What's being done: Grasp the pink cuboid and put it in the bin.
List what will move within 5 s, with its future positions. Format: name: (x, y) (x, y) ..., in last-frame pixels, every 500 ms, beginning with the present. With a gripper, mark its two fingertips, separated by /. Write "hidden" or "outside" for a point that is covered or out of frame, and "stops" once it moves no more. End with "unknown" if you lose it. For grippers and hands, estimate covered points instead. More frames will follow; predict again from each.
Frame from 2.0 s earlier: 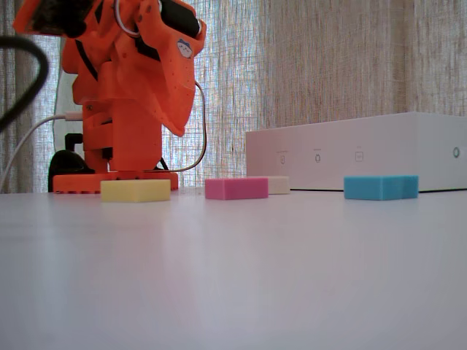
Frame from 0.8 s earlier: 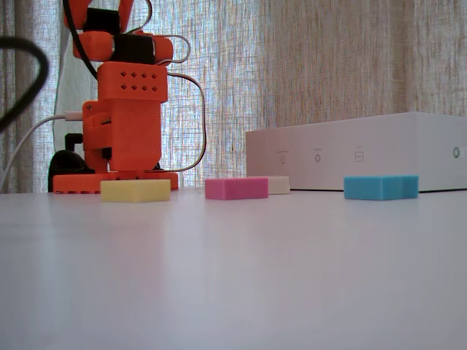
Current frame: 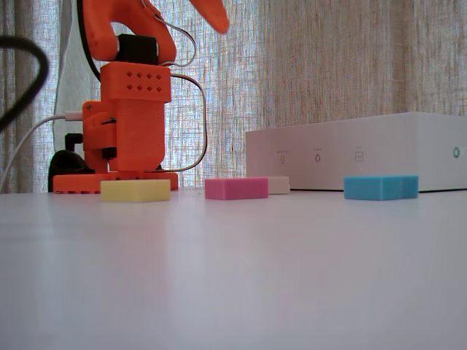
pink cuboid: (236, 188) (236, 188) (236, 188) (236, 188) (236, 188) (231, 188) (242, 112) hidden hidden hidden hidden
orange gripper: (223, 32)/(258, 0) (212, 135)/(246, 101) (210, 171)/(249, 148) (210, 194)/(256, 182) (215, 192)/(258, 187) (217, 192)/(244, 191) (220, 111)/(254, 107) outside outside (355, 93)/(406, 36) outside

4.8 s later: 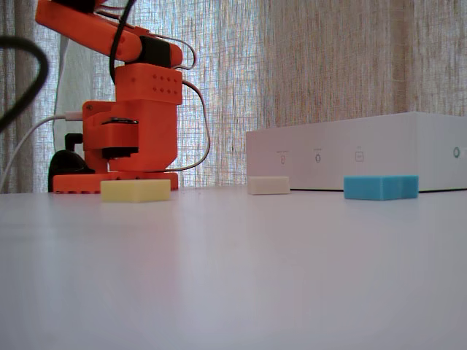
orange gripper: outside outside (189, 96)/(210, 40) (178, 134)/(180, 132) stops

